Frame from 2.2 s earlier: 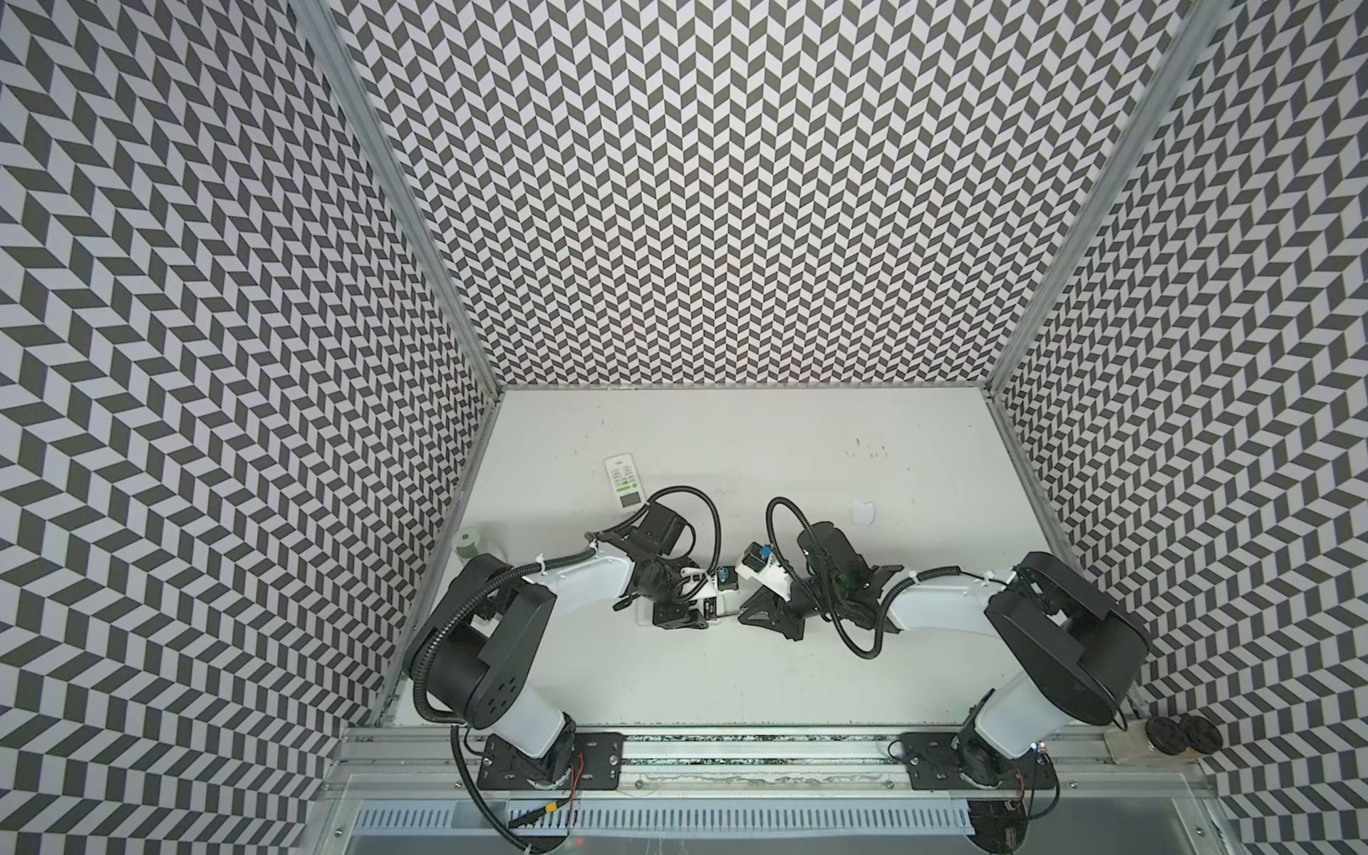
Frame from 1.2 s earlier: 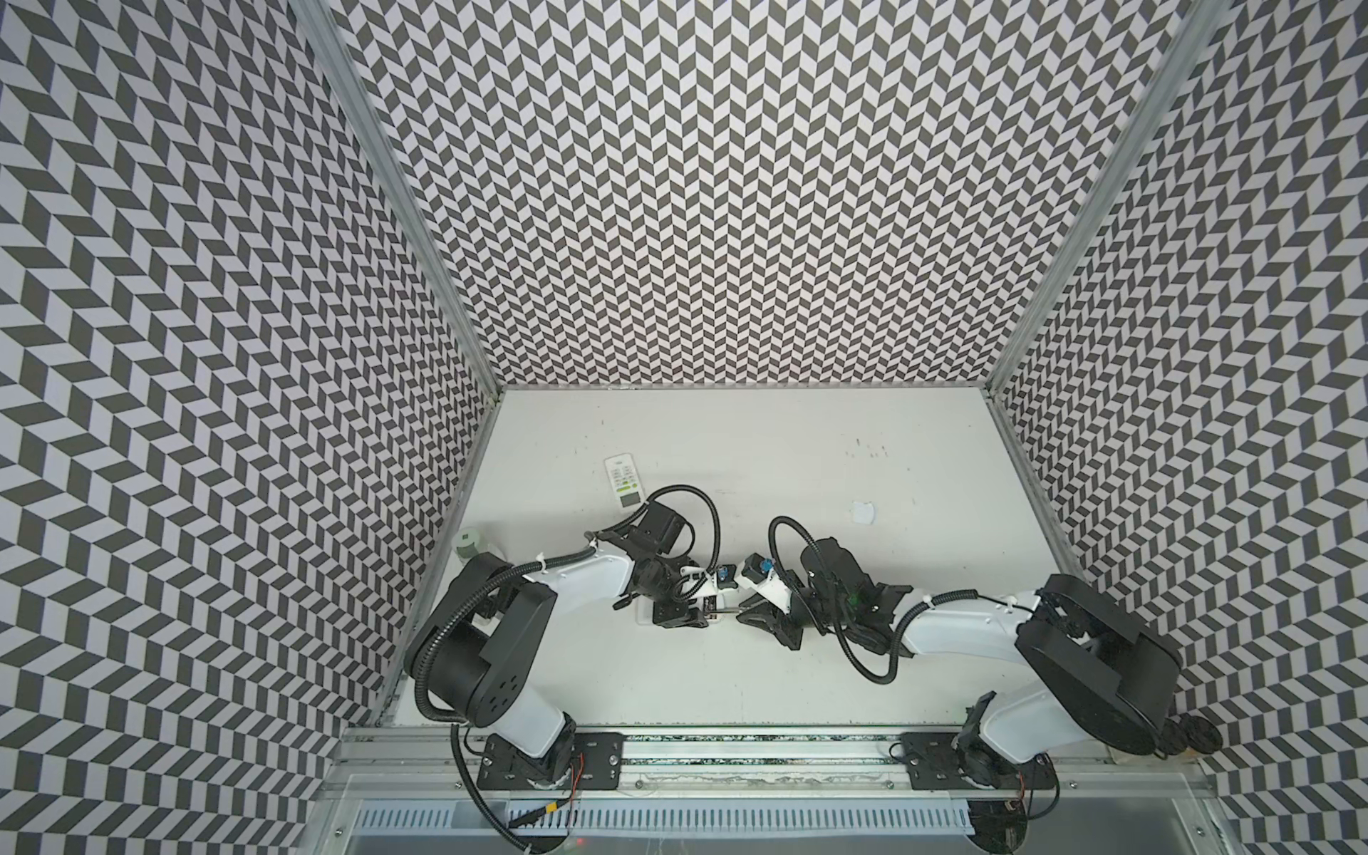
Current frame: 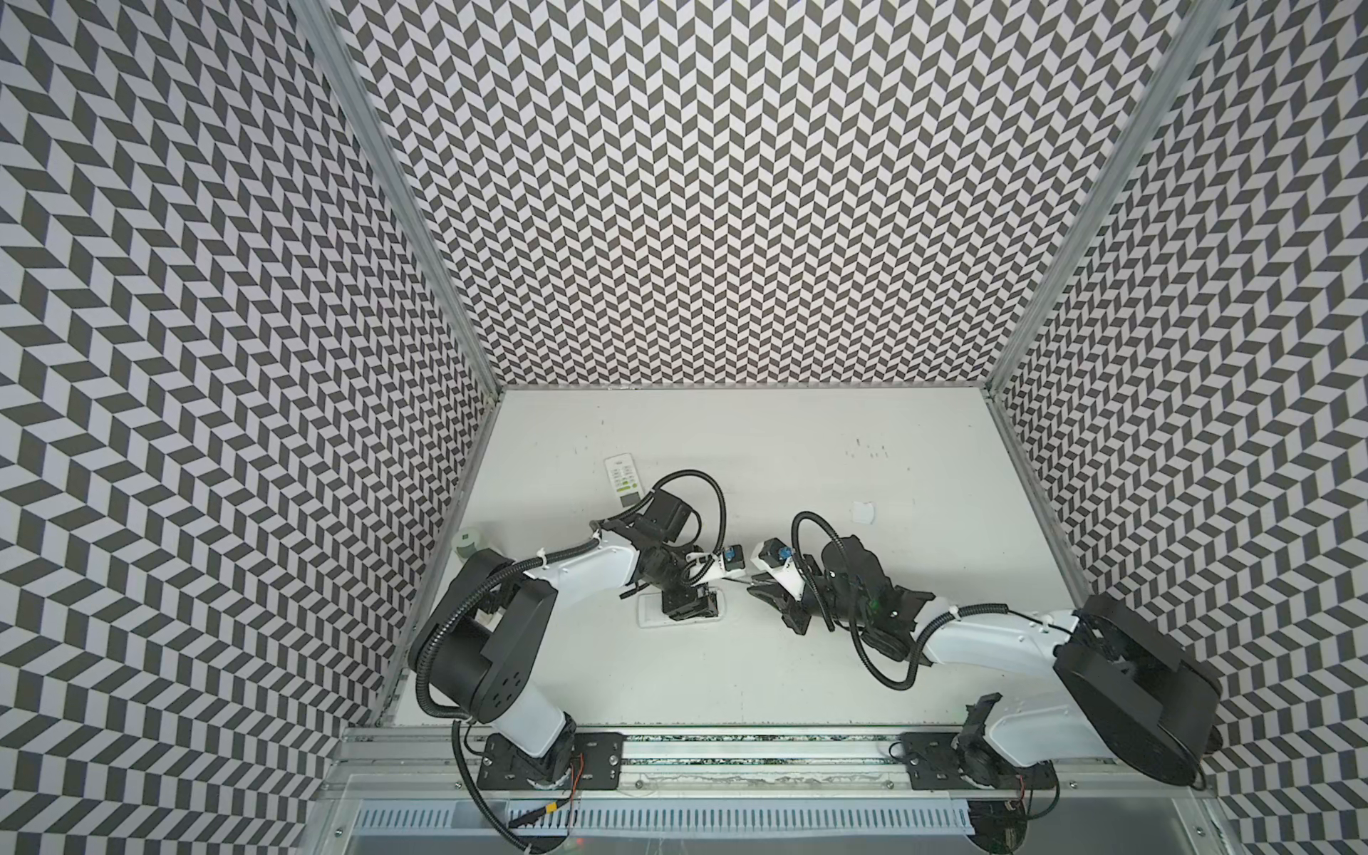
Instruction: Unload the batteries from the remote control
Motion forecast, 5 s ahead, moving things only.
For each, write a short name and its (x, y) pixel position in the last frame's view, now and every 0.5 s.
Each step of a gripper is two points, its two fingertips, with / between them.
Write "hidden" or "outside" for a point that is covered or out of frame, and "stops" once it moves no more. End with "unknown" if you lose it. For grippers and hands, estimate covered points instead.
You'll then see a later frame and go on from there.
thin screwdriver: (755, 588) (762, 581) (771, 573) (799, 553) (849, 522) (845, 532) (828, 542) (813, 552) (801, 562) (789, 572) (780, 592)
small black battery: (708, 605) (708, 602) (710, 594) (732, 564) (775, 513) (774, 517) (767, 521) (764, 529) (765, 539) (767, 550) (767, 556)
robot's left gripper: (711, 579)/(714, 613) (710, 582)/(713, 602) (715, 583)/(716, 588) (730, 559)/(730, 562) (778, 502)/(780, 504) (784, 517)/(786, 518) (767, 513)/(770, 514) (758, 511)/(766, 512) (755, 508)/(768, 510) (735, 490)/(762, 502) (679, 467)/(717, 492)
robot's right gripper: (749, 590)/(752, 581) (758, 582)/(762, 574) (763, 576)/(768, 568) (781, 553)/(787, 546) (847, 525)/(856, 521) (881, 538)/(891, 535) (838, 553)/(846, 548) (803, 557)/(809, 553) (785, 567)/(791, 563) (784, 568)/(791, 564) (774, 599)/(779, 593)

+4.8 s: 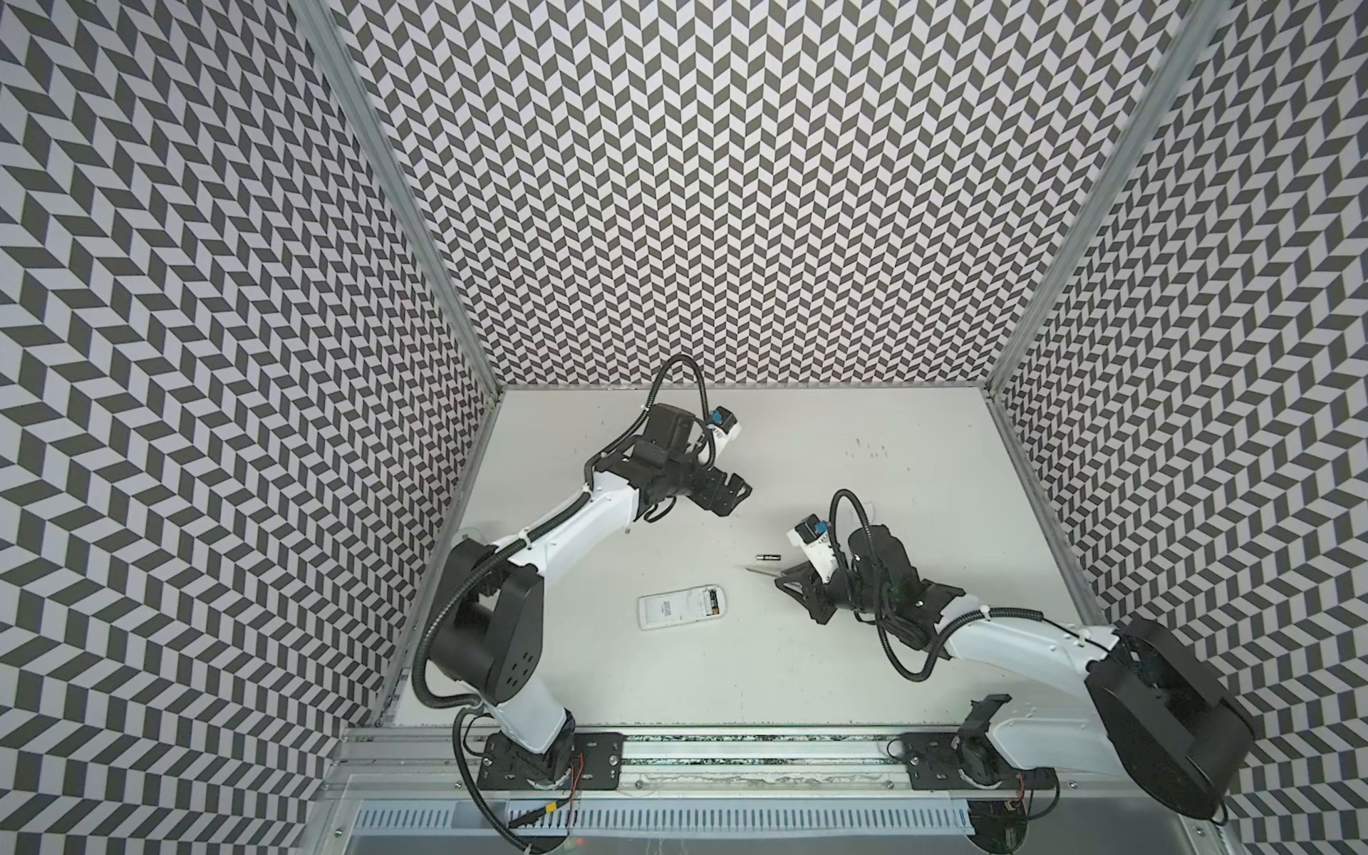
thin screwdriver: (782, 577) (774, 606) (760, 624) (745, 613) (731, 584) (704, 584) (686, 594) (710, 579) (733, 588) (729, 596) (726, 598)
small black battery: (714, 601) (714, 601) (714, 601) (705, 591) (678, 575) (651, 588) (633, 618) stops
robot's left gripper: (710, 464)/(747, 488) (647, 474)/(688, 494) (616, 468)/(661, 484) (616, 464)/(660, 481) (617, 466)/(661, 483) (617, 465)/(661, 482) (621, 463)/(664, 484) (633, 429)/(667, 470) (642, 513)/(650, 565) (632, 567)/(633, 619) (632, 587)/(629, 637)
robot's right gripper: (776, 583)/(781, 578) (776, 604)/(781, 598) (754, 640)/(757, 632) (743, 622)/(747, 615) (723, 592)/(727, 585) (699, 585)/(702, 578) (680, 601)/(682, 594) (706, 588)/(709, 579) (731, 596)/(734, 586) (727, 603)/(729, 593) (724, 617)/(725, 606)

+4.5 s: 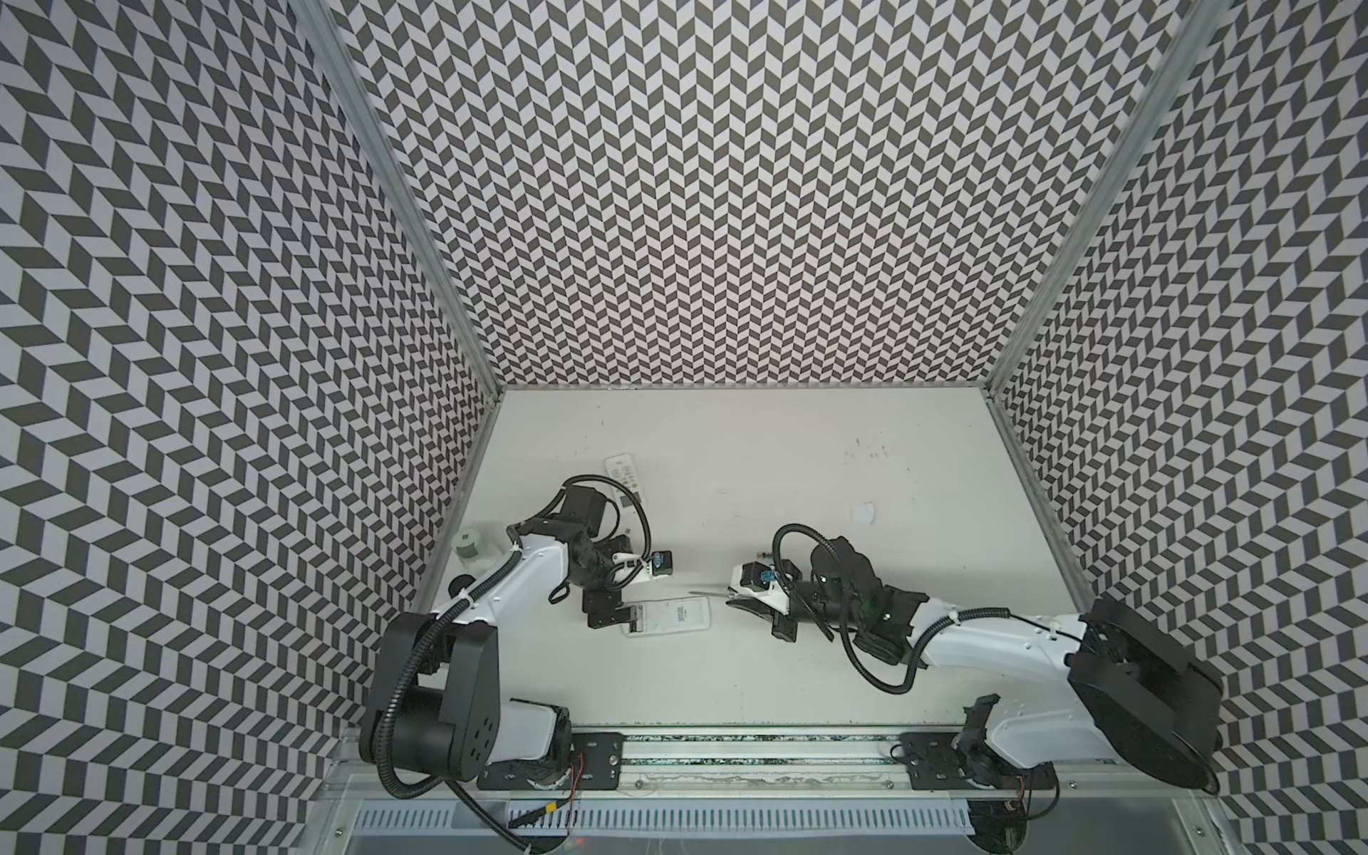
thin screwdriver: (729, 596) (726, 598) (724, 600) (728, 593) (735, 581) (739, 588) (742, 609) (728, 610) (713, 607) (700, 607) (696, 606)
robot's left gripper: (632, 567)/(633, 619) (632, 587)/(629, 637) (636, 588)/(634, 638) (631, 575)/(633, 630) (636, 596)/(640, 652) (645, 588)/(646, 628) (667, 587)/(664, 621) (653, 577)/(648, 625) (657, 571)/(650, 617) (656, 581)/(649, 622) (661, 588)/(655, 618)
robot's right gripper: (727, 603)/(729, 593) (724, 617)/(725, 606) (726, 610)/(727, 600) (727, 592)/(729, 583) (733, 589)/(735, 581) (735, 589)/(737, 582) (741, 622)/(742, 612) (728, 615)/(729, 605) (712, 615)/(712, 605) (696, 610)/(694, 601) (694, 609)/(691, 600)

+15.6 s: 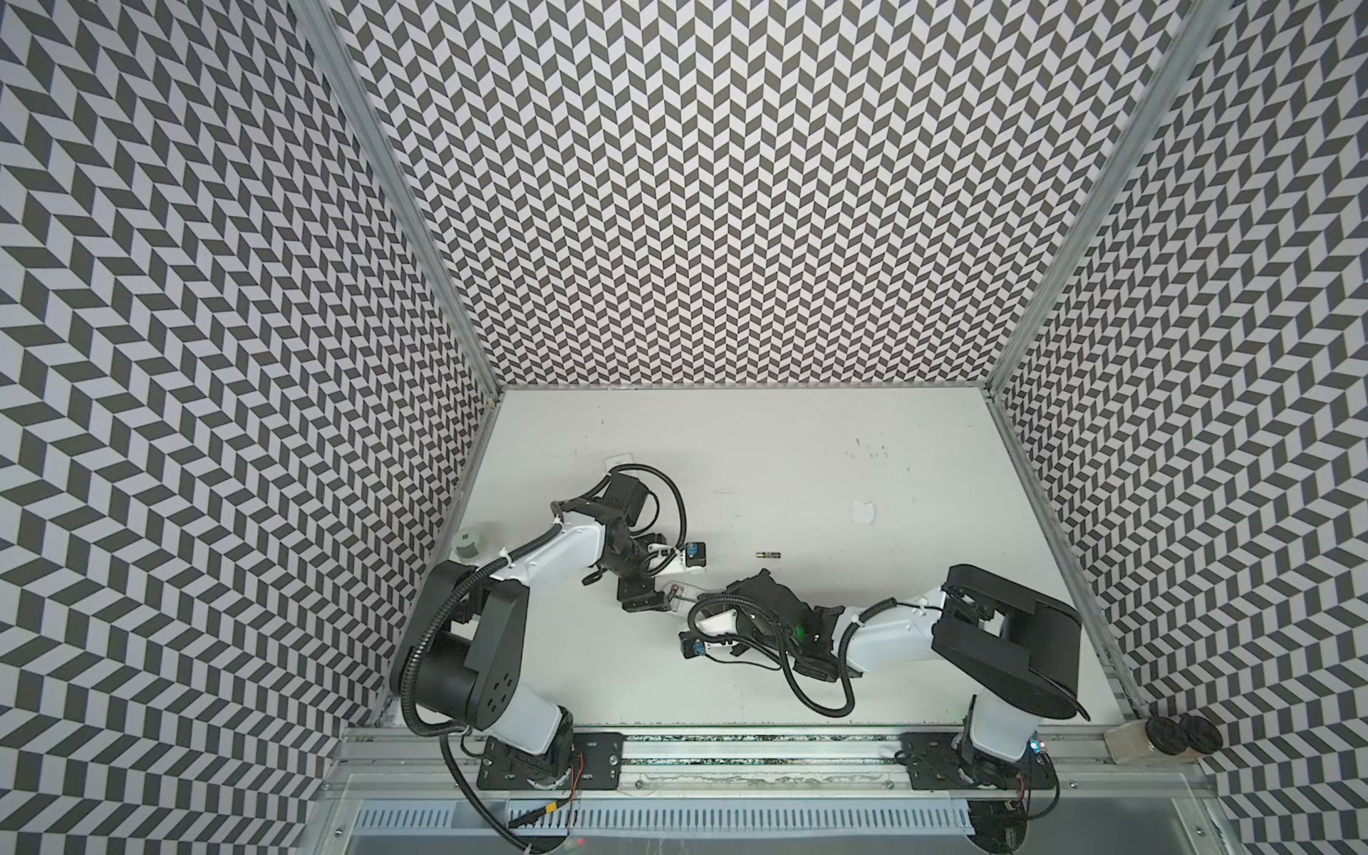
thin screwdriver: (705, 601) (709, 601) (710, 601) (710, 601) (710, 601) (710, 601) (716, 592) (765, 528) (838, 513) (849, 518) (855, 520)
small black battery: (671, 592) (671, 592) (671, 592) (671, 592) (671, 592) (671, 590) (676, 573) (716, 515) (765, 524) (765, 534) (765, 541)
robot's left gripper: (669, 569)/(667, 609) (658, 565)/(666, 600) (657, 563)/(676, 592) (660, 574)/(679, 604) (655, 583)/(668, 603) (663, 591)/(666, 595) (664, 574)/(666, 577) (711, 515)/(712, 519) (757, 522)/(758, 525) (762, 538)/(763, 542) (754, 537)/(755, 543)
robot's right gripper: (702, 606)/(701, 597) (705, 604)/(704, 595) (704, 605)/(703, 596) (703, 606)/(703, 597) (703, 606)/(703, 597) (704, 605)/(704, 596) (710, 598)/(710, 589) (761, 533)/(766, 524) (837, 516)/(846, 510) (850, 523)/(859, 518) (853, 521)/(861, 517)

